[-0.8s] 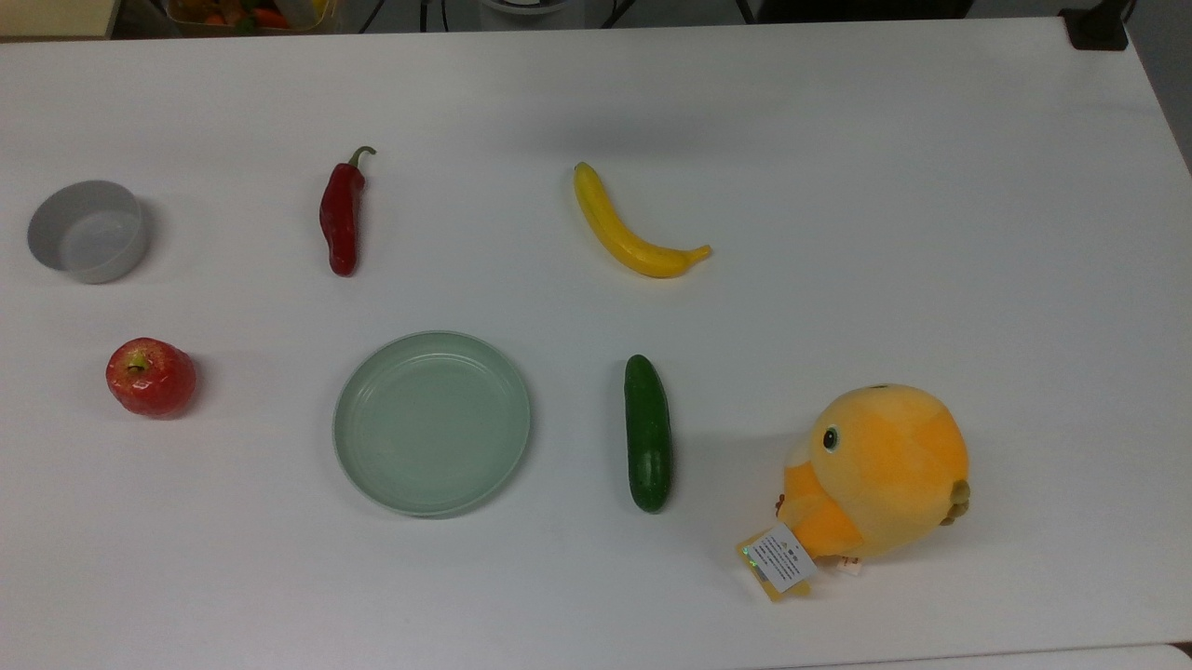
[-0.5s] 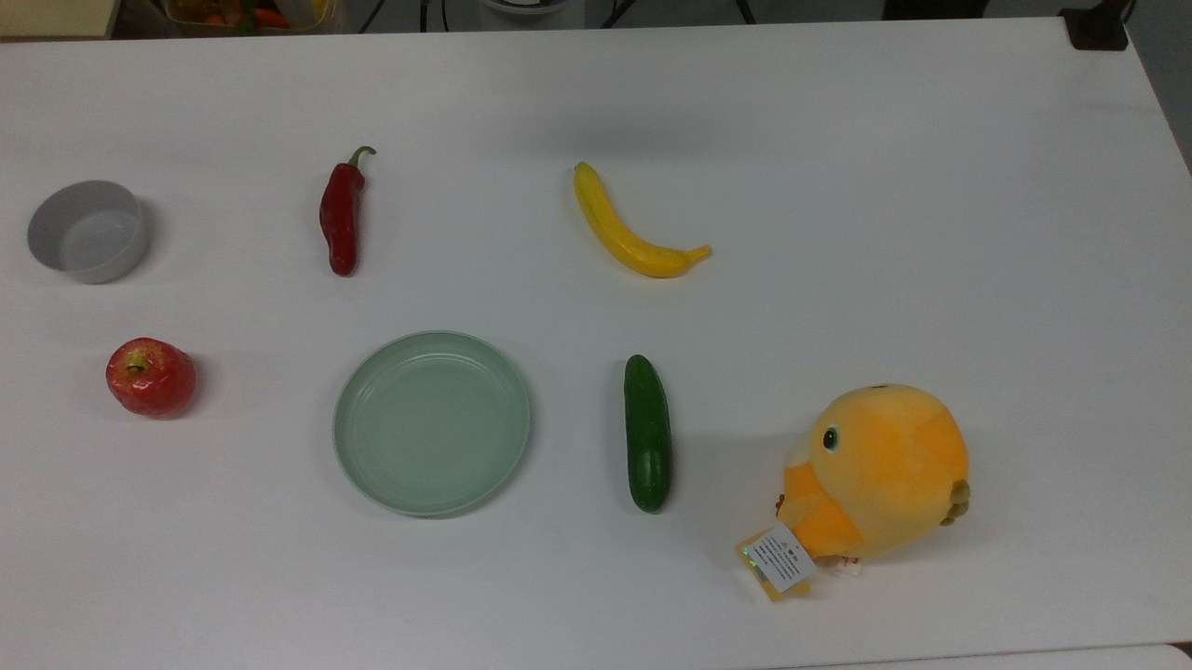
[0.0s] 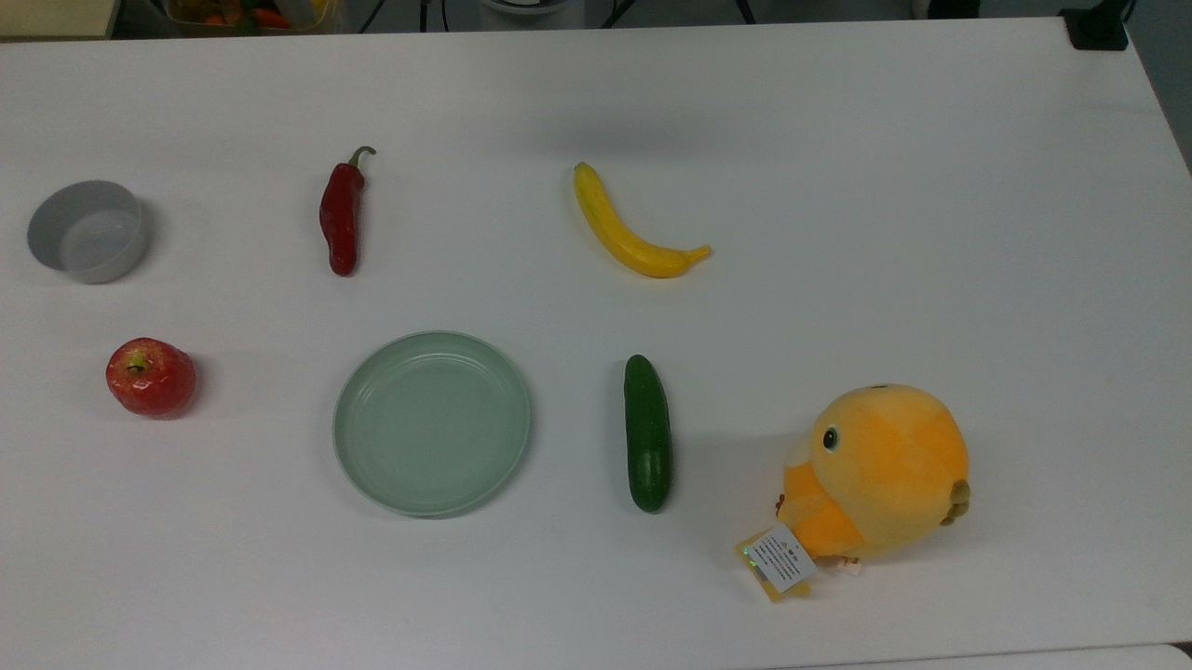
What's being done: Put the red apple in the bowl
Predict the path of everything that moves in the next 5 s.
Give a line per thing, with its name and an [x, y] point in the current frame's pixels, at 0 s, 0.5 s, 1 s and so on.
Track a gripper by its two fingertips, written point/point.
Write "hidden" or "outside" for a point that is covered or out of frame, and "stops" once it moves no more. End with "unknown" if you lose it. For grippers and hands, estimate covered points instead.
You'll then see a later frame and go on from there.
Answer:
red apple: [151, 376] [151, 376] [151, 376] [151, 376] [151, 376] [151, 376] [151, 376] [151, 376] [150, 378] [139, 374] [106, 327]
gripper: [429, 0]/[536, 2] outside/[535, 2] outside [322, 56]/[433, 56] [124, 154]/[242, 165] [82, 267]/[190, 282] [108, 345]/[205, 359] [103, 364]/[197, 379] [100, 367]/[191, 381] [109, 375]/[185, 386] [62, 328]/[146, 344]

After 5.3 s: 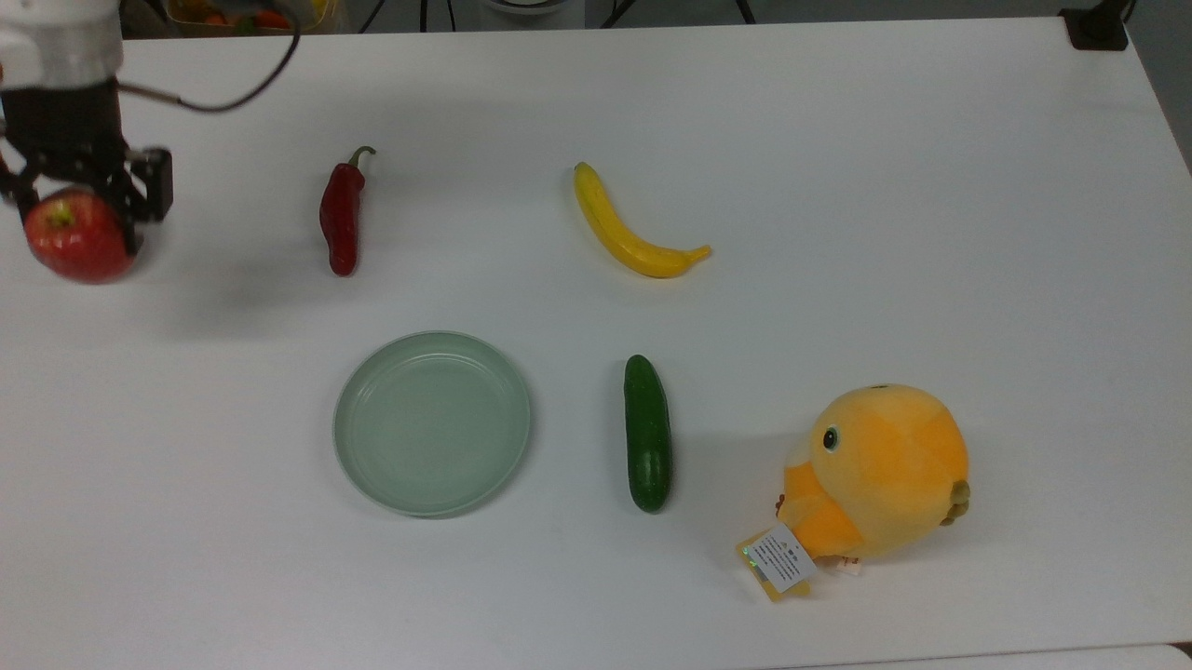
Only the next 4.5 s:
red apple: [80, 236] [70, 105] [50, 91] [44, 152] [58, 206] [67, 216] [87, 216] stops
gripper: [39, 228]/[129, 246] [30, 83]/[119, 98] [8, 68]/[92, 71] [3, 156]/[84, 163] [20, 203]/[97, 211] [28, 213]/[108, 221] [16, 208]/[109, 219] outside/[79, 178] outside outside

